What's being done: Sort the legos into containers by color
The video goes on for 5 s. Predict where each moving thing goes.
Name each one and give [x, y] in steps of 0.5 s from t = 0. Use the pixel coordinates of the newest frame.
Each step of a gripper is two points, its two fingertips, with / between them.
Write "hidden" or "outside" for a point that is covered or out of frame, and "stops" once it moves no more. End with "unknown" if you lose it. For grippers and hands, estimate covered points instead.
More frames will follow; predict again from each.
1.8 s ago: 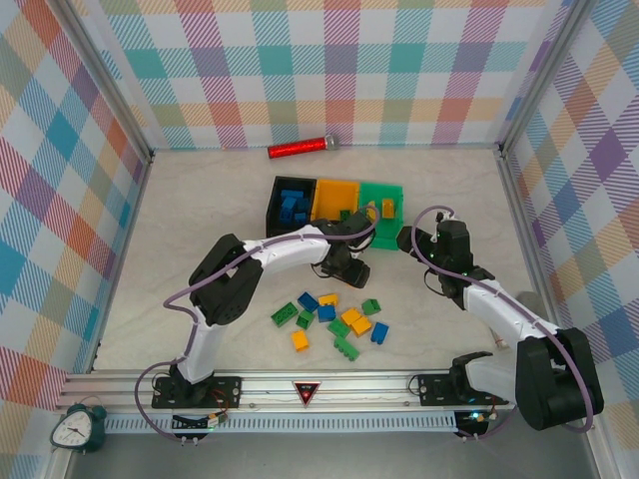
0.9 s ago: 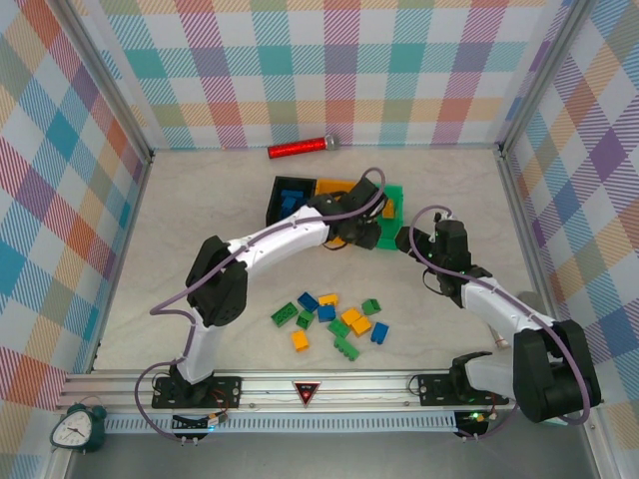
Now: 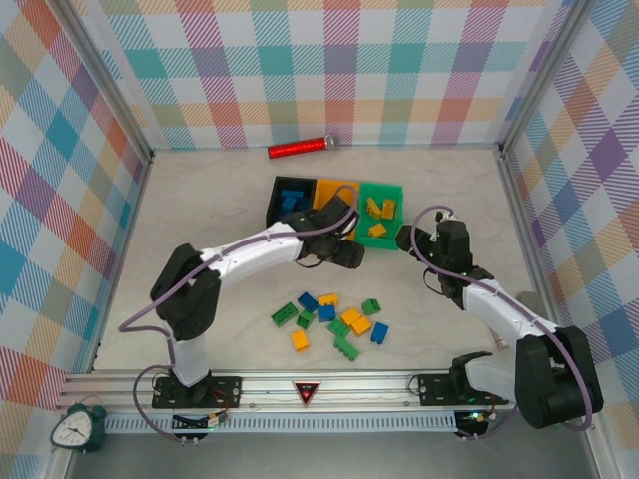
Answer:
yellow lego brick: [329, 300] [329, 300] hidden hidden hidden hidden hidden hidden [368, 219] stops
robot's left gripper: [334, 250]/[356, 257] [321, 281]/[341, 291] [321, 291]/[338, 303] [327, 299]/[333, 303] [359, 251]/[365, 255] [369, 219]/[375, 222] [356, 217]/[378, 222] [331, 235]/[352, 241] [300, 266]/[322, 271] [281, 296]/[304, 299] [268, 317]/[293, 319]

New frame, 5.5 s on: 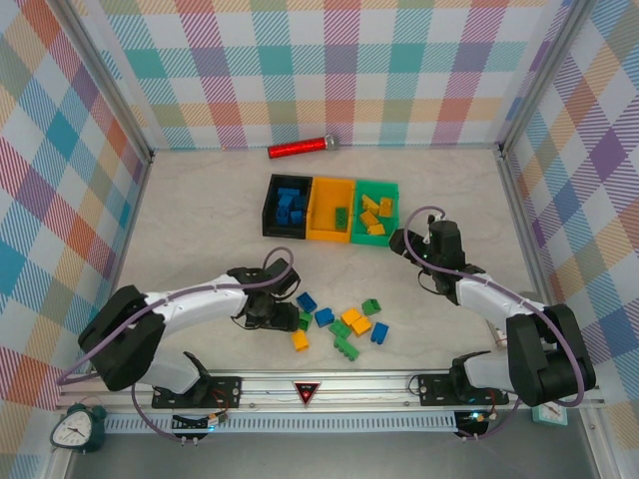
large green lego brick: hidden [281, 312] hidden [290, 302] [285, 302] [277, 303] [276, 302] [274, 304] [272, 307] [283, 286] [303, 251]
robot's left gripper: [265, 322]/[290, 325] [267, 322]/[277, 323] [268, 303]/[295, 306] [273, 288]/[301, 297] [273, 294]/[293, 300] [262, 297]/[285, 298] [258, 293]/[288, 296] [263, 293]/[290, 302] [265, 298]/[286, 305] [277, 294]/[286, 297] [316, 214]/[326, 216]

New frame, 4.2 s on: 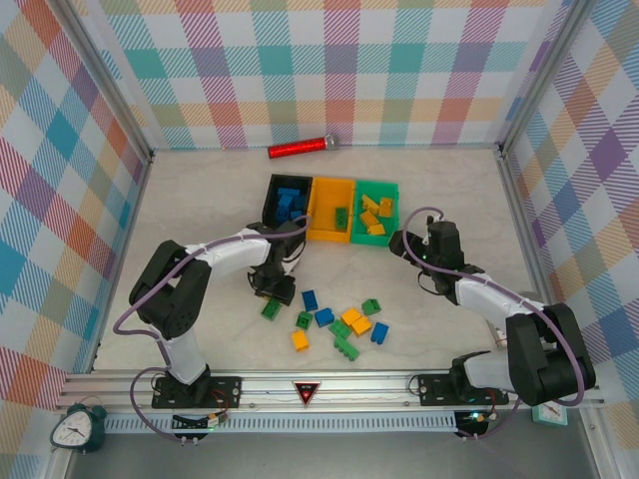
large green lego brick: [272, 307] [291, 272] [311, 238] [326, 210] stops
robot's left gripper: [272, 300]/[283, 304] [283, 279]/[292, 282] [330, 191]/[339, 192] [320, 194]/[344, 197] [297, 218]/[323, 222] [273, 250]/[297, 253] [238, 248]/[264, 246] [232, 249]/[257, 245] stops
robot's right gripper: [394, 239]/[415, 248] [394, 239]/[415, 248] [395, 238]/[415, 248] [395, 238]/[416, 248] [391, 239]/[412, 248] [343, 257]/[366, 255] [316, 316]/[338, 305] [311, 327]/[332, 315] [318, 320]/[333, 313] [319, 297]/[333, 291] [299, 228]/[314, 227]

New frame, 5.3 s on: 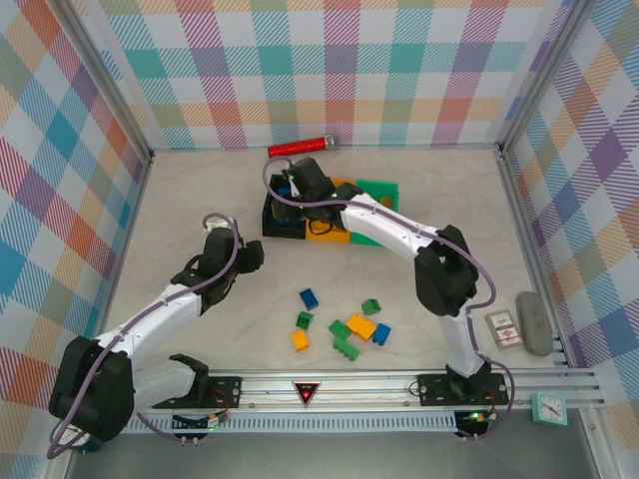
robot's right gripper: [280, 208]/[295, 205] [285, 188]/[307, 187] [280, 234]/[301, 227] [299, 282]/[320, 272] [299, 296]/[321, 286] [301, 303]/[319, 294] [303, 300]/[315, 295] [297, 289]/[307, 284] [285, 245]/[296, 242] [283, 194]/[294, 193] [284, 190]/[299, 188]

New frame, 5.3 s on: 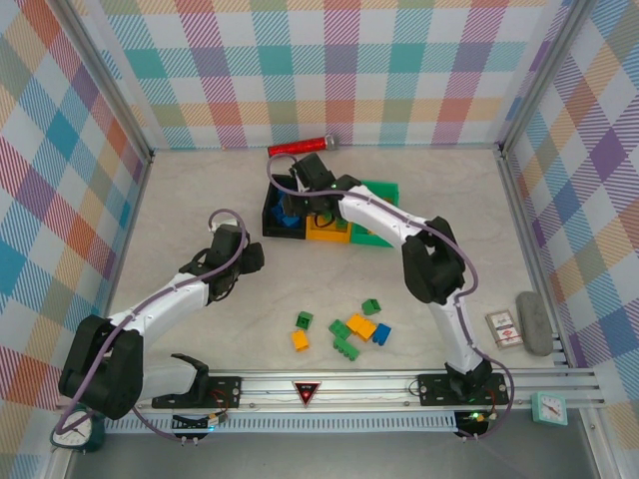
yellow lego brick: [355, 322] [355, 322] [355, 322] [355, 322] [355, 322] [352, 318] [346, 303] [343, 295] stops
yellow lego brick: [366, 330] [366, 330] [366, 330] [366, 330] [366, 330] [361, 328] [350, 319] [344, 313] stops
robot's right gripper: [288, 207]/[303, 204] [302, 231]/[317, 228] [341, 268]/[355, 265] [375, 315]/[393, 314] [375, 332]/[397, 332] [366, 333]/[388, 334] [360, 335]/[382, 335] [370, 343]/[384, 342] [356, 315]/[369, 314] [327, 246]/[339, 244] [290, 199]/[301, 198]

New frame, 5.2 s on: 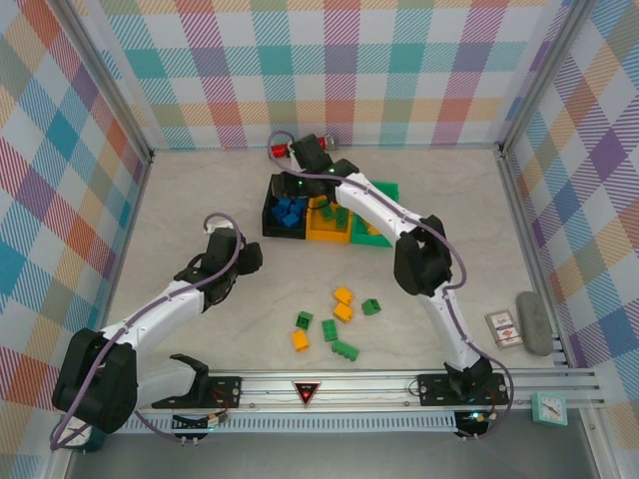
robot's left gripper: [225, 255]/[251, 249] [225, 255]/[251, 249] [227, 256]/[253, 251] [244, 259]/[268, 255] [270, 288]/[292, 289] [289, 310]/[310, 316] [300, 314]/[310, 318] [304, 299]/[313, 302] [321, 250]/[331, 252] [329, 195]/[338, 196] [329, 188]/[346, 191]
robot's right gripper: [279, 189]/[291, 188] [276, 202]/[293, 200] [292, 224]/[309, 219] [328, 242]/[346, 237] [362, 252]/[380, 250] [364, 255]/[382, 254] [366, 252]/[384, 252] [366, 252]/[384, 251] [368, 248]/[387, 248] stops

